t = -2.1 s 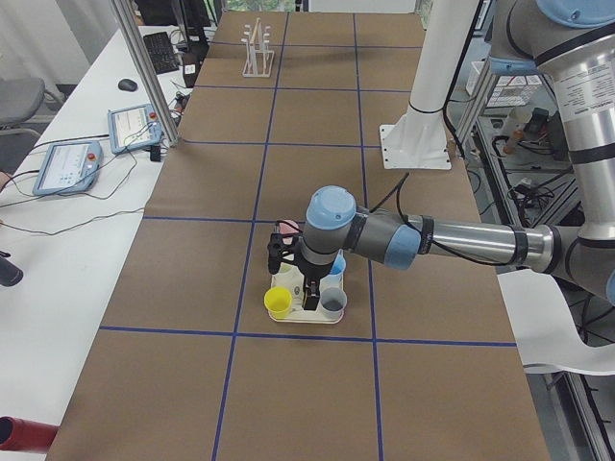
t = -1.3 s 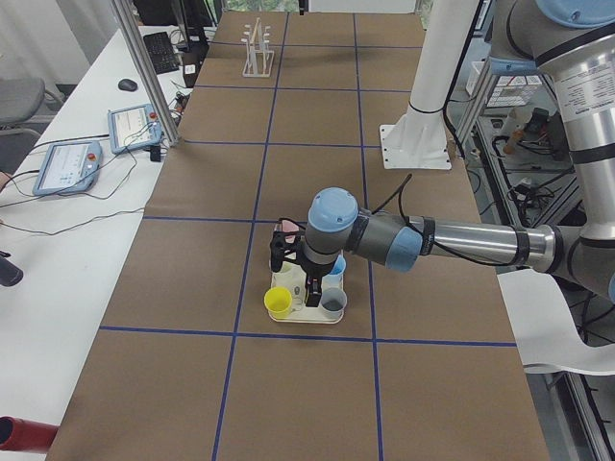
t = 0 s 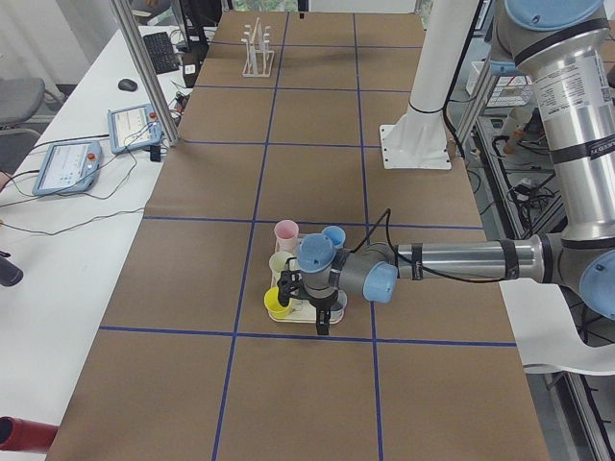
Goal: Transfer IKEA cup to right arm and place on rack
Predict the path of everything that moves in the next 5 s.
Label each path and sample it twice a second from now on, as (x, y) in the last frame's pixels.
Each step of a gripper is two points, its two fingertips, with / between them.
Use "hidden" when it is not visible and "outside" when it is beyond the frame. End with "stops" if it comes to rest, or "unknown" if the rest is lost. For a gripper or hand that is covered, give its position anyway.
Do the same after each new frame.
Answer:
grey cup: (332, 303) (332, 303) hidden hidden hidden hidden hidden hidden (286, 114) (281, 100) (276, 85)
robot's left gripper: (325, 329)/(327, 299) (326, 332)/(329, 302) (329, 326)/(332, 308) (332, 310)/(332, 309) (312, 308)/(312, 307) (293, 273)/(293, 272) (284, 217)/(284, 216) (286, 155)/(286, 154) (297, 117)/(297, 117) (288, 99)/(287, 99) (281, 90)/(281, 90)
robot's right gripper: (301, 16)/(299, 9) (301, 17)/(299, 10) (301, 17)/(299, 10) (300, 17)/(298, 11) (296, 21)/(294, 14) (293, 30)/(292, 25) (287, 39)/(289, 35) (284, 51)/(287, 47) (282, 56)/(287, 54) (279, 52)/(286, 54) (275, 47)/(284, 54)

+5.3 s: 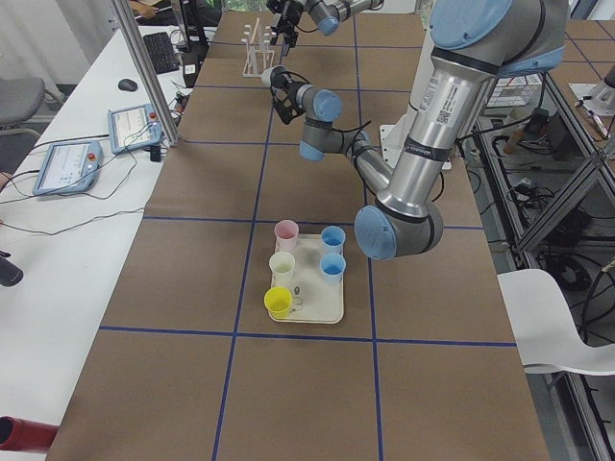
grey cup: (273, 77) (283, 69) (291, 63) (295, 58) (299, 54) (296, 49) (288, 45) (279, 40) (267, 35) (264, 30) (266, 26)
robot's left gripper: (284, 87)/(283, 86) (294, 74)/(293, 73) (297, 73)/(297, 72) (301, 65)/(301, 65) (307, 62)/(307, 62) (309, 61)/(309, 60) (310, 70)/(301, 55) (293, 97)/(285, 75) (283, 124)/(278, 100) (278, 134)/(275, 110) (277, 138)/(274, 113)
robot's right gripper: (272, 45)/(283, 55) (278, 44)/(290, 60) (287, 40)/(297, 60) (288, 40)/(298, 61) (287, 41)/(297, 61) (289, 45)/(297, 61) (285, 41)/(292, 57) (265, 35)/(269, 47) (255, 32)/(258, 34) (257, 22)/(259, 19) (259, 20)/(261, 17)

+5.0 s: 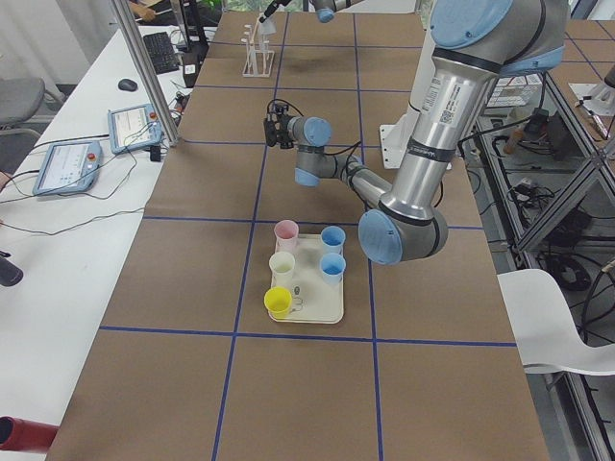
grey cup: (266, 26) (266, 34) (266, 43) (265, 49) stops
robot's left gripper: (277, 138)/(274, 113) (277, 140)/(274, 116) (272, 144)/(269, 119) (246, 180)/(246, 153) (240, 243)/(246, 215) (261, 312)/(270, 284) (273, 332)/(280, 304) (272, 331)/(277, 309) (279, 313)/(279, 311) (269, 295)/(269, 294) (244, 249)/(244, 248)
robot's right gripper: (259, 20)/(261, 17) (259, 29)/(261, 25) (261, 34)/(263, 29) (262, 35)/(264, 30) (262, 35)/(264, 30) (265, 39)/(266, 35) (266, 42)/(267, 37) (268, 42)/(268, 38) (273, 43)/(274, 42) (274, 48)/(279, 55) (280, 55)/(287, 66)

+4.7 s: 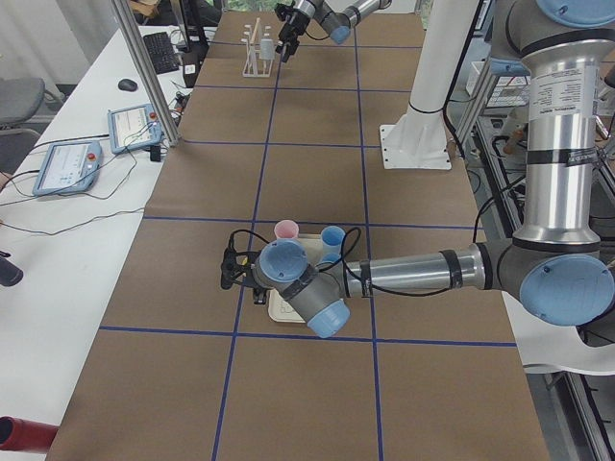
yellow cup: hidden hidden (260, 91) (267, 86) (279, 76) (291, 66) (296, 60) (293, 58) (286, 66) (276, 66) (270, 62)
robot's left gripper: (257, 284)/(257, 283) (242, 204)/(242, 203) (255, 126)/(255, 125) (280, 89)/(279, 88) (299, 77)/(298, 76) (302, 75)/(302, 74) (305, 74)/(302, 69) (297, 89)/(285, 65) (258, 133)/(252, 103) (237, 216)/(241, 185) (240, 285)/(246, 256)
robot's right gripper: (276, 52)/(282, 60) (283, 58)/(292, 71) (295, 58)/(305, 77) (290, 54)/(302, 75) (288, 50)/(301, 73) (287, 51)/(299, 73) (288, 56)/(297, 72) (283, 51)/(292, 67) (277, 56)/(282, 70) (266, 65)/(270, 71) (262, 52)/(265, 52)

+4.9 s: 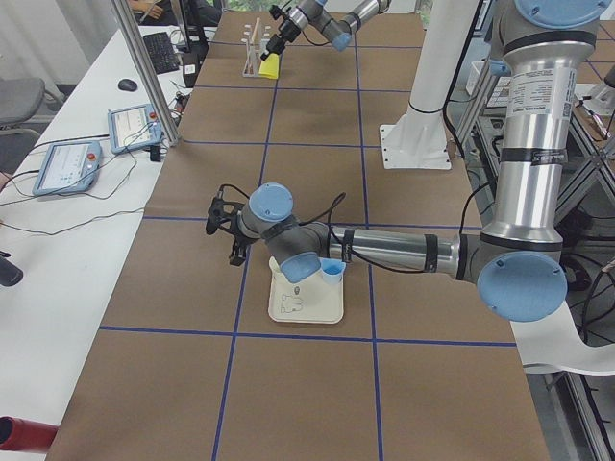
yellow cup: (269, 65) (272, 52) (274, 39) (276, 32) (277, 27) (275, 27) (273, 28) (270, 29) (266, 34) stops
pale cream cup: (282, 266) (282, 266) (282, 266) (282, 266) (282, 266) (271, 251) (257, 234) (244, 216) (234, 186) (236, 132) (250, 86)
robot's left gripper: (234, 269)/(241, 239) (258, 297)/(263, 270) (276, 287)/(279, 264) (284, 282)/(286, 267) (283, 270)/(283, 269) (262, 262)/(262, 261) (250, 240)/(250, 239) (246, 223)/(246, 223) (237, 194)/(237, 193) (240, 140)/(240, 139) (255, 90)/(254, 90)
robot's right gripper: (261, 57)/(264, 58) (265, 40)/(268, 37) (267, 33)/(269, 30) (269, 30)/(272, 25) (270, 22)/(273, 16) (267, 20)/(270, 13) (264, 24)/(268, 17) (261, 25)/(264, 18) (257, 28)/(261, 21) (254, 27)/(259, 19) (256, 25)/(263, 24)

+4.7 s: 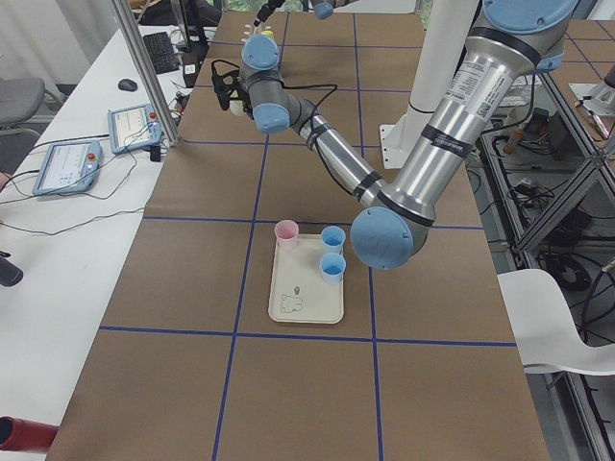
pale cream cup: (239, 104) (259, 71) (274, 48) (279, 44) (284, 41) (286, 39) (289, 37) (292, 35) (286, 33) (277, 31) (269, 28)
robot's left gripper: (246, 115)/(245, 114) (265, 76)/(265, 75) (281, 59)/(281, 59) (287, 53)/(287, 52) (291, 50)/(290, 50) (293, 50)/(292, 49) (295, 47)/(295, 46) (300, 46)/(299, 43) (301, 58)/(290, 39) (278, 130)/(272, 103) (274, 218)/(273, 190)
robot's right gripper: (254, 25)/(260, 20) (254, 25)/(264, 29) (258, 24)/(270, 38) (262, 19)/(275, 39) (270, 21)/(283, 43) (275, 24)/(289, 46) (277, 25)/(291, 48) (277, 27)/(290, 47) (277, 26)/(287, 43) (269, 22)/(276, 37) (257, 21)/(263, 30)

